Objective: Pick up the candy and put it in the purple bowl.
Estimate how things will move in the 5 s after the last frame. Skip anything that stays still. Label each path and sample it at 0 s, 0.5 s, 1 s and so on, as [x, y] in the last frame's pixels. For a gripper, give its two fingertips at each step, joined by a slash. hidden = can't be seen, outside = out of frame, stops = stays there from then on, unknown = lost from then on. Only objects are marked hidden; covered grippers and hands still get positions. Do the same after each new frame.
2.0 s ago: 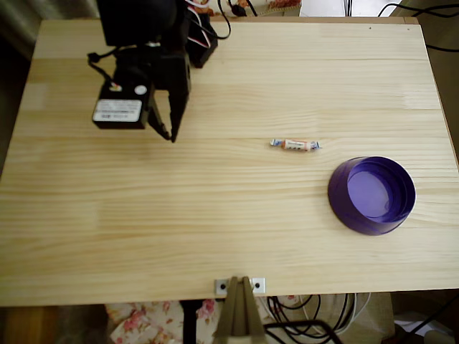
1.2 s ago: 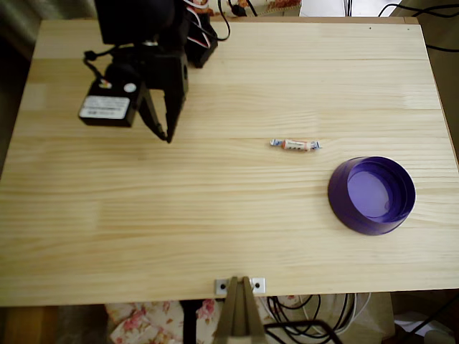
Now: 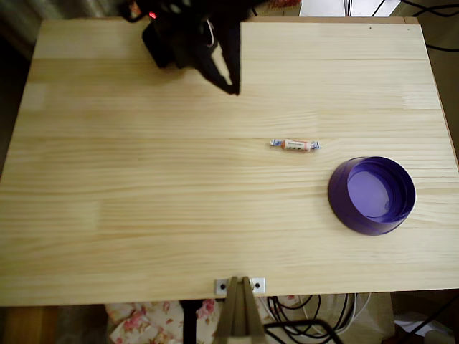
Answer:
wrapped candy: [296, 145] [296, 145] [296, 145] [296, 145] [296, 145] [296, 146] [295, 144] [293, 139] [325, 148] [365, 162] [393, 166]
gripper: [234, 96]/[234, 96] [285, 104]/[285, 104] [306, 124]/[306, 124] [308, 120]/[308, 120] [297, 142]/[297, 148] [293, 143]/[293, 154] [293, 143]/[292, 151] [292, 138]/[292, 145] [304, 138]/[302, 145] [358, 158]/[354, 165] [389, 181]/[385, 189]

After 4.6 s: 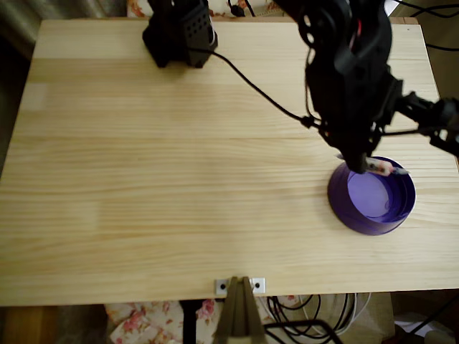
wrapped candy: [373, 165] [398, 167] [408, 175] [398, 187] [391, 189] [380, 195] [373, 198] stops
gripper: [366, 163]/[362, 171] [394, 181]/[389, 188] [413, 167]/[409, 174] [390, 192]/[385, 198] [393, 183]/[388, 190] [387, 184]/[379, 196] [372, 190]/[372, 190] [277, 226]/[277, 226] [143, 160]/[143, 160] [129, 123]/[129, 123] [143, 126]/[143, 126]

